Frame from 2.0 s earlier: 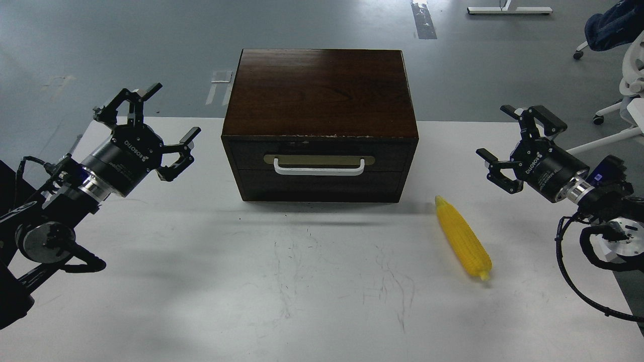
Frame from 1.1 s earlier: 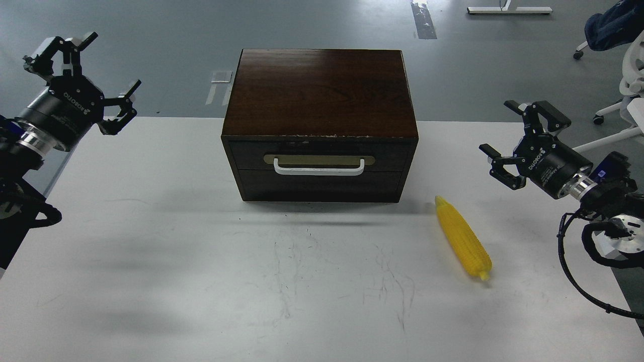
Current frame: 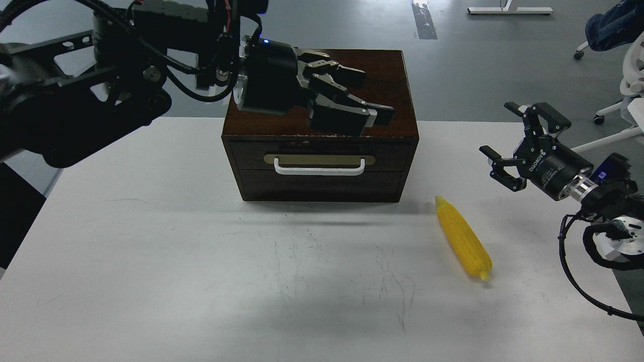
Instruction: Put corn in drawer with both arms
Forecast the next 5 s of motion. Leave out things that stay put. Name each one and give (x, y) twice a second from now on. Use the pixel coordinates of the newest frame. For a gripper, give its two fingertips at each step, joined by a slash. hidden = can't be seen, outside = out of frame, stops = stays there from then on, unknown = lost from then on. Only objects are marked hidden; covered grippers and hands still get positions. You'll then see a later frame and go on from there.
wooden drawer with white handle: (319, 158) (319, 158) (319, 158) (319, 158) (319, 158) (319, 158) (319, 158) (320, 160) (320, 169) (320, 181) (320, 189)
robot's left gripper: (394, 118)/(370, 83) (355, 181)/(350, 132) (327, 199)/(327, 152) (318, 202)/(318, 157) (317, 206)/(316, 161) (320, 207)/(319, 163) (317, 213)/(317, 169) (326, 222)/(327, 178) (325, 242)/(331, 196) (325, 265)/(335, 217) (323, 278)/(335, 228)
robot's right gripper: (510, 106)/(486, 146) (516, 108)/(491, 148) (517, 110)/(493, 150) (522, 113)/(498, 153) (524, 116)/(500, 156) (525, 117)/(501, 156) (526, 118)/(502, 158) (525, 121)/(502, 161) stops

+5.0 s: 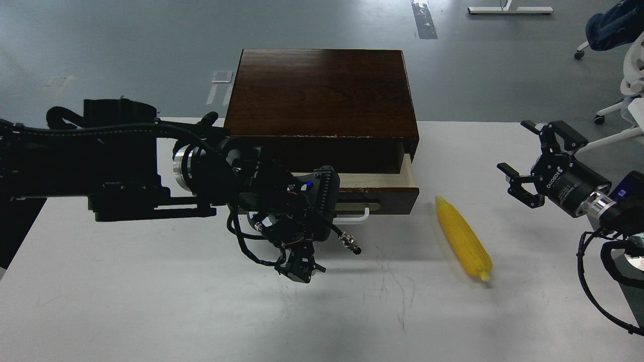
yellow corn cob: (464, 238) (464, 238) (464, 238) (464, 238) (464, 238) (464, 238) (464, 238) (464, 238) (466, 238) (468, 238) (438, 188)
robot's left gripper: (323, 277)/(335, 228) (325, 263)/(336, 214) (346, 247)/(350, 192) (340, 70)/(323, 91) (205, 23)/(223, 74) (165, 62)/(192, 106) (171, 67)/(198, 110) (175, 67)/(201, 110) (172, 63)/(199, 107) stops
robot's right gripper: (527, 124)/(503, 163) (526, 123)/(503, 162) (530, 123)/(506, 162) (529, 127)/(506, 166) (525, 132)/(502, 170) (510, 151)/(507, 187) (482, 206)/(507, 215) (466, 233)/(493, 235) (460, 246)/(483, 246) (472, 253)/(475, 252) (499, 165)/(502, 165)

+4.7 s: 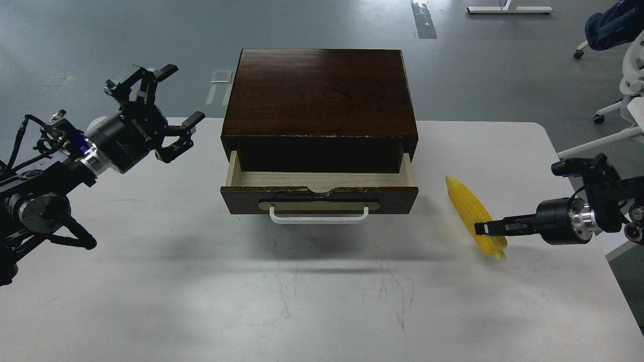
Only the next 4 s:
yellow corn cob: (477, 217) (410, 167) (343, 118) (306, 144) (302, 160) (303, 162) (310, 173) (317, 180) (317, 180)
robot's right gripper: (482, 228)/(485, 228) (487, 110)/(491, 109) (370, 121)/(373, 117) (327, 157)/(327, 153) (333, 172)/(335, 155) (333, 179)/(335, 152) (329, 174)/(331, 142) (300, 92)/(326, 55) (420, 19)/(431, 48)

